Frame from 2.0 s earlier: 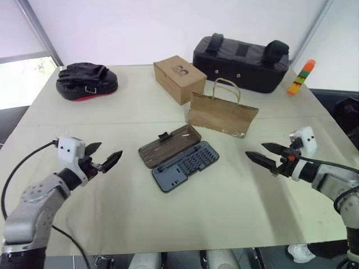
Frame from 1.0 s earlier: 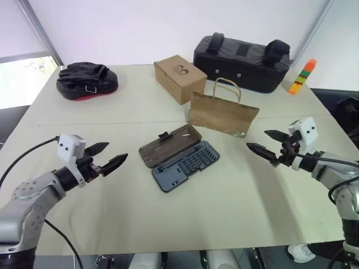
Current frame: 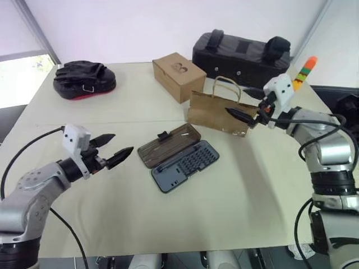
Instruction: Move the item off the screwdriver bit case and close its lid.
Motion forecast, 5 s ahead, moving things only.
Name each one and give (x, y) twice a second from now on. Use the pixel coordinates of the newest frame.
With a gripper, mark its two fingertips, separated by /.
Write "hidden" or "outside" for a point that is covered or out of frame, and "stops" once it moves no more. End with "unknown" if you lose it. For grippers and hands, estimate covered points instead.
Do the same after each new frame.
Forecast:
brown paper bag: (222, 113) (220, 111) (250, 99) (289, 104) (318, 115) (311, 123) (317, 124) (316, 124) (318, 125) (320, 128) (320, 128)
left gripper: (116, 134)/(134, 147) (119, 138)/(137, 151) (127, 138)/(144, 153) (153, 142)/(167, 161) (152, 142)/(165, 160) (151, 142)/(164, 161) (151, 142)/(164, 161) (149, 140)/(163, 157) (138, 132)/(154, 146) (132, 129)/(147, 142) (150, 131)/(159, 146)
right gripper: (243, 90)/(225, 108) (232, 93)/(231, 95) (264, 65)/(262, 67) (314, 80)/(311, 84) (343, 95)/(341, 98) (325, 111)/(308, 114) (337, 101)/(334, 108) (357, 114)/(342, 124) outside (254, 96)/(242, 116) (225, 122)/(217, 147)

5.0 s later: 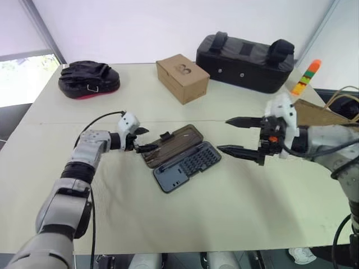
brown paper bag: (320, 128) (320, 128) (320, 128) (320, 128) (320, 128) (320, 128) (319, 127) (317, 126) (317, 126) (317, 126) (313, 126)
screwdriver bit case with hinged lid: (179, 158) (181, 158) (186, 160) (195, 169) (197, 170) (197, 170) (196, 169) (195, 169) stops
left gripper: (150, 131)/(159, 146) (158, 141)/(159, 143) (166, 138)/(167, 140) (180, 143)/(181, 145) (183, 143)/(184, 145) (180, 126)/(184, 138) (173, 126)/(178, 136) (169, 158)/(170, 160) (172, 178)/(172, 180) (171, 180)/(171, 182) (170, 180)/(170, 182)
right gripper: (225, 122)/(217, 147) (225, 124)/(215, 150) (230, 126)/(219, 149) (235, 140)/(224, 161) (237, 142)/(226, 162) (236, 141)/(224, 160) (233, 134)/(222, 153) (230, 129)/(219, 147) (223, 129)/(214, 148) (220, 132)/(213, 149) (213, 140)/(211, 146)

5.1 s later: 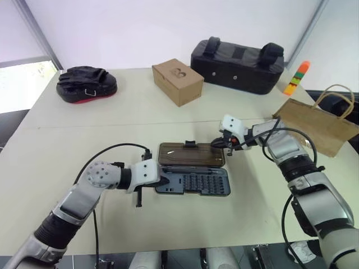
brown paper bag: (312, 126) (312, 126) (310, 125) (310, 125) (313, 125) (316, 125) (316, 125) (316, 125) (316, 125) (318, 126) (320, 127)
screwdriver bit case with hinged lid: (192, 169) (191, 169) (189, 166) (187, 157) (187, 154) (187, 155) (186, 157) (188, 160) (190, 164) (190, 168) (190, 172)
left gripper: (169, 180)/(169, 182) (170, 182)/(171, 184) (173, 180)/(173, 182) (175, 177)/(175, 179) (169, 155)/(169, 157) (163, 135)/(163, 138) (166, 138)/(167, 140) (169, 138)/(169, 140) (174, 132)/(175, 134) (180, 139)/(181, 141) (186, 146)/(186, 147)
right gripper: (211, 142)/(210, 145) (210, 144)/(209, 146) (208, 138)/(208, 140) (210, 131)/(209, 133) (211, 129)/(211, 131) (212, 129)/(211, 132) (211, 129)/(210, 134) (218, 119)/(213, 134) (231, 108)/(223, 125) (218, 138)/(213, 150) (205, 169)/(202, 175)

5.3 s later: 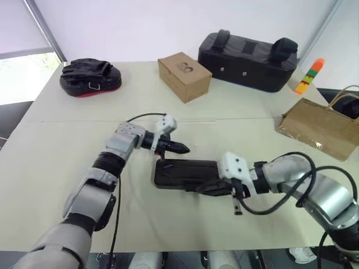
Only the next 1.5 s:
brown paper bag: (321, 128) (318, 128) (315, 128) (312, 128)
left gripper: (190, 150)/(190, 151) (193, 155)/(192, 157) (193, 157)/(192, 159) (192, 159)/(191, 161)
right gripper: (197, 187)/(196, 190) (193, 191)/(192, 193) (188, 188)/(187, 190) (182, 187)/(182, 189)

